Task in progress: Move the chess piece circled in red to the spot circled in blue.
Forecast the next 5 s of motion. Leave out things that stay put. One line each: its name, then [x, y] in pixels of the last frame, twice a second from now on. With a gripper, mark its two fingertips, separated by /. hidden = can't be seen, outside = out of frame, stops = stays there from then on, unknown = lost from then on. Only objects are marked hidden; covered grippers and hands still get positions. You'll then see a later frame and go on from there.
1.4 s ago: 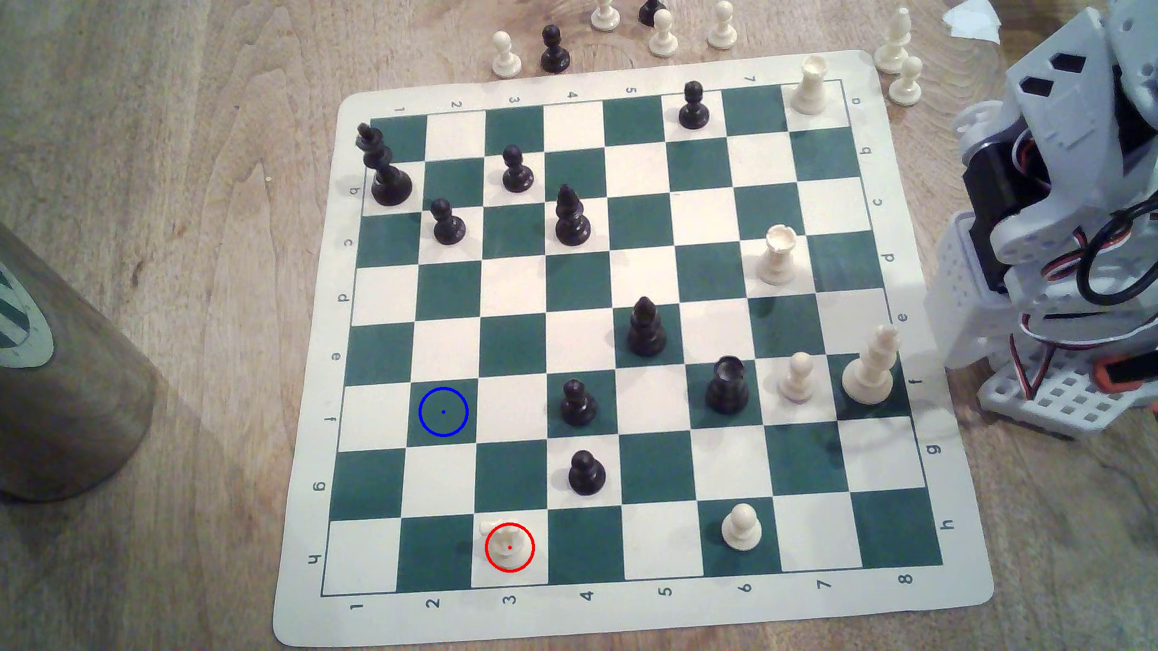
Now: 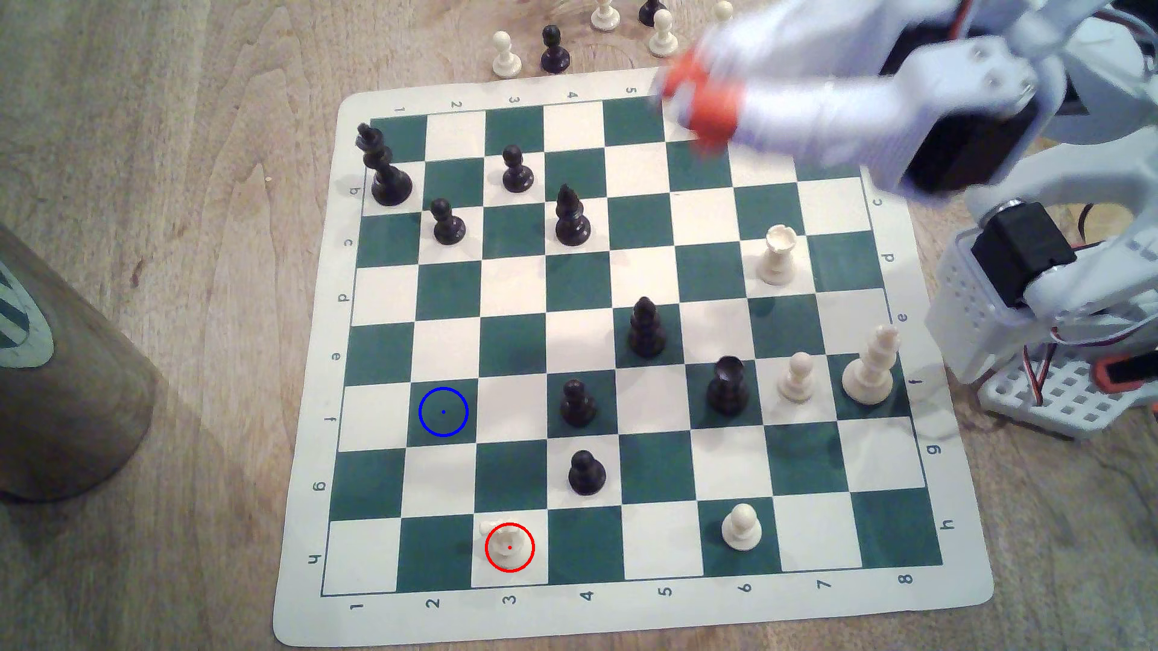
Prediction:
white chess piece: [508, 542] [508, 542] [508, 542] [508, 542] [508, 542] [508, 542] hidden hidden [510, 544] [485, 512] [443, 458]
gripper: [634, 180]/[634, 179] [583, 457]/[582, 455] [554, 504]/[546, 473] [526, 506]/[520, 465] [524, 519]/[517, 465] [531, 549]/[524, 497] [505, 561]/[500, 511] [502, 565]/[498, 517] [501, 560]/[500, 546] [500, 559]/[500, 553] [444, 516]/[444, 510]

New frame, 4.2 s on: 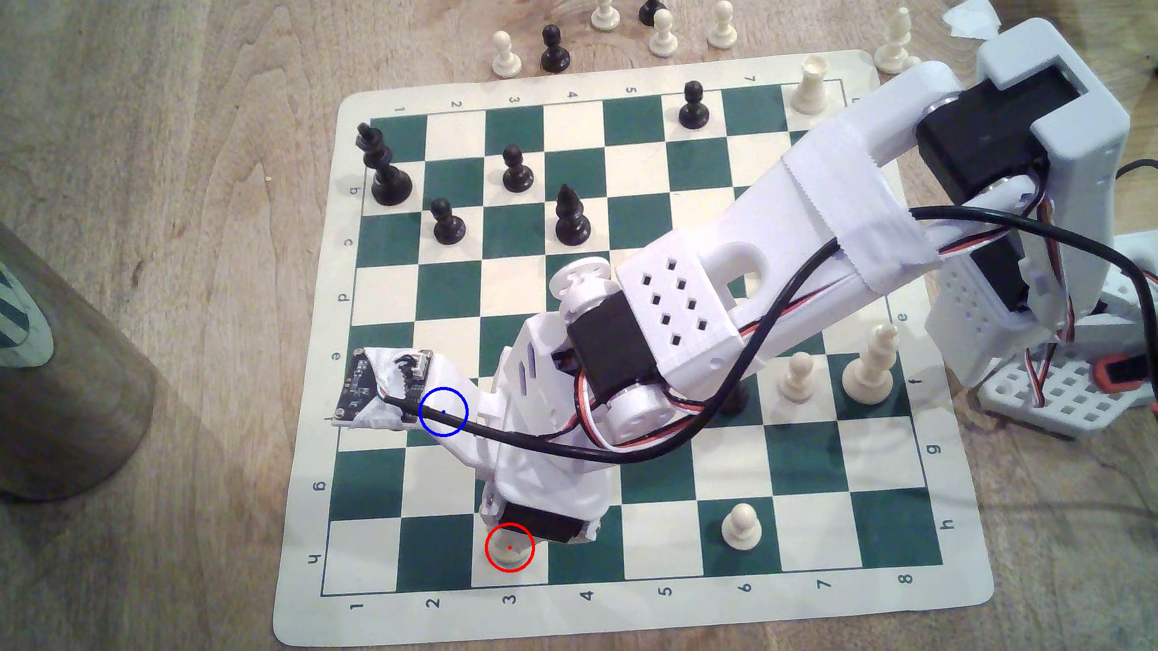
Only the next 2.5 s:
white chess piece: [510, 544] [468, 490] [426, 436] [396, 374] [429, 391] [443, 403]
gripper: [501, 559]/[501, 553] [474, 551]/[474, 545] [433, 476]/[433, 470] [384, 394]/[385, 388] [412, 406]/[413, 401] [427, 420]/[428, 415]

